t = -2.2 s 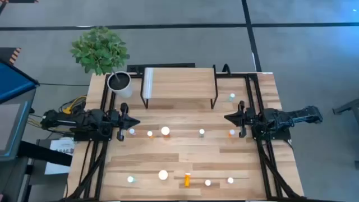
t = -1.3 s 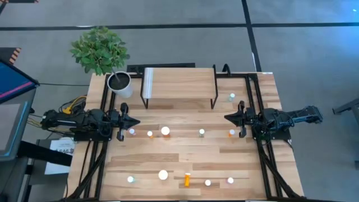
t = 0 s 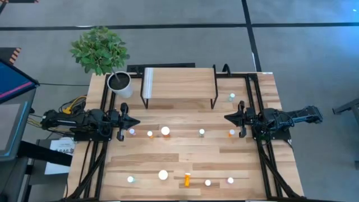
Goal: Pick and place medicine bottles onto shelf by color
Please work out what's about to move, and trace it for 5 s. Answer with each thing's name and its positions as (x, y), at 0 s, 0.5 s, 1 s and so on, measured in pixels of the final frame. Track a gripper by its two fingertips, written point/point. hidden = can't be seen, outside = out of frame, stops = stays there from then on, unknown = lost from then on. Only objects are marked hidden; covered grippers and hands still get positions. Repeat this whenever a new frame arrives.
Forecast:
robot's left gripper: (140, 122)/(140, 122) (140, 122)/(140, 122) (140, 122)/(140, 122) (140, 122)/(140, 122) (140, 122)/(140, 122) (140, 122)/(140, 122) (140, 122)/(140, 122) (141, 119)/(141, 120) (141, 119)/(143, 124) (134, 119)/(136, 124) (127, 123)/(130, 131)

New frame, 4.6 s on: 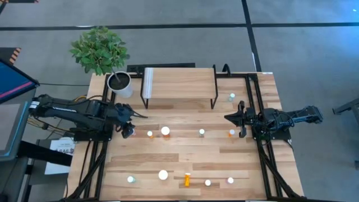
pink bottle with white cap: (132, 132) (132, 132) (132, 132) (132, 132) (132, 133) (133, 134) (143, 115) (152, 97) (159, 84) (161, 77) (159, 71)
robot's left gripper: (131, 120)/(134, 126) (126, 123)/(130, 132) (126, 125)/(130, 133) (128, 126)/(131, 134) (130, 127)/(132, 134) (131, 130)/(132, 133) (138, 111)/(140, 115) (148, 88)/(150, 91) (158, 82)/(159, 85) (158, 74)/(160, 77) (154, 69)/(156, 72)

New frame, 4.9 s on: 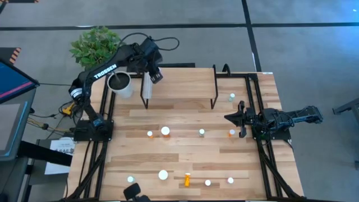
robot's left gripper: (156, 70)/(158, 73) (152, 69)/(154, 71) (153, 69)/(155, 72) (152, 69)/(155, 72) (153, 69)/(156, 72) (152, 71)/(154, 74) (150, 72)/(152, 75) (149, 71)/(152, 77) (156, 91)/(157, 98) (161, 114)/(160, 123) (162, 120)/(161, 129)

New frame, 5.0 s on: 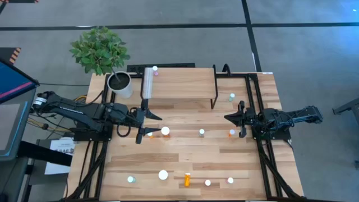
pink bottle with white cap: (208, 183) (208, 183) (208, 183) (208, 183) (208, 183) (208, 183) (208, 183) (208, 183) (208, 183) (207, 183) (206, 196)
robot's left gripper: (162, 120)/(161, 129) (163, 117)/(163, 125) (164, 119)/(162, 128) (162, 128)/(160, 137) stops
robot's right gripper: (224, 118)/(224, 117) (224, 118)/(224, 117) (224, 117)/(224, 116) (232, 110)/(231, 109) (233, 117)/(233, 116) (222, 138)/(222, 137) (216, 163)/(215, 158) (211, 180)/(210, 170) (207, 190)/(207, 180) (208, 189)/(208, 179) (208, 184)/(208, 175)

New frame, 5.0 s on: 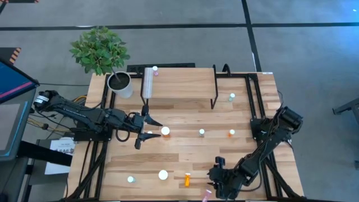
robot's left gripper: (162, 127)/(161, 135) (166, 131)/(164, 139) (173, 135)/(170, 144) (167, 148)/(162, 156) (154, 157)/(150, 167) (152, 157)/(148, 167) (152, 157)/(149, 167) (152, 157)/(149, 167) (152, 157)/(148, 167) (152, 157)/(149, 167) (150, 151)/(147, 160)
robot's right gripper: (208, 184)/(208, 175) (212, 179)/(213, 170) (209, 180)/(210, 172) (200, 188)/(204, 183) outside/(207, 199) (205, 200)/(215, 197) (205, 201)/(215, 198) (203, 200)/(213, 198) (203, 196)/(213, 194) (206, 195)/(211, 194) (197, 184)/(201, 182)

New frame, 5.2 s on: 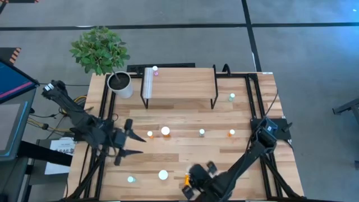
pink bottle with white cap: hidden (180, 143) (165, 145) (150, 147) (142, 148) (146, 145) (161, 140) (168, 140) stops
robot's left gripper: (146, 143)/(143, 152) (150, 133)/(148, 142) (145, 127)/(143, 137) (145, 130)/(142, 139) (139, 126)/(137, 135) (144, 132)/(142, 141) (145, 131)/(143, 140) (157, 135)/(155, 144) (163, 128)/(161, 140) (166, 128)/(164, 140) (171, 132)/(167, 143)
robot's right gripper: (188, 173)/(192, 170) (176, 141)/(180, 138) (152, 149)/(154, 144) (143, 150)/(144, 145) (139, 153)/(139, 148) (145, 148)/(146, 143) (161, 141)/(162, 136) (165, 143)/(166, 138) stops

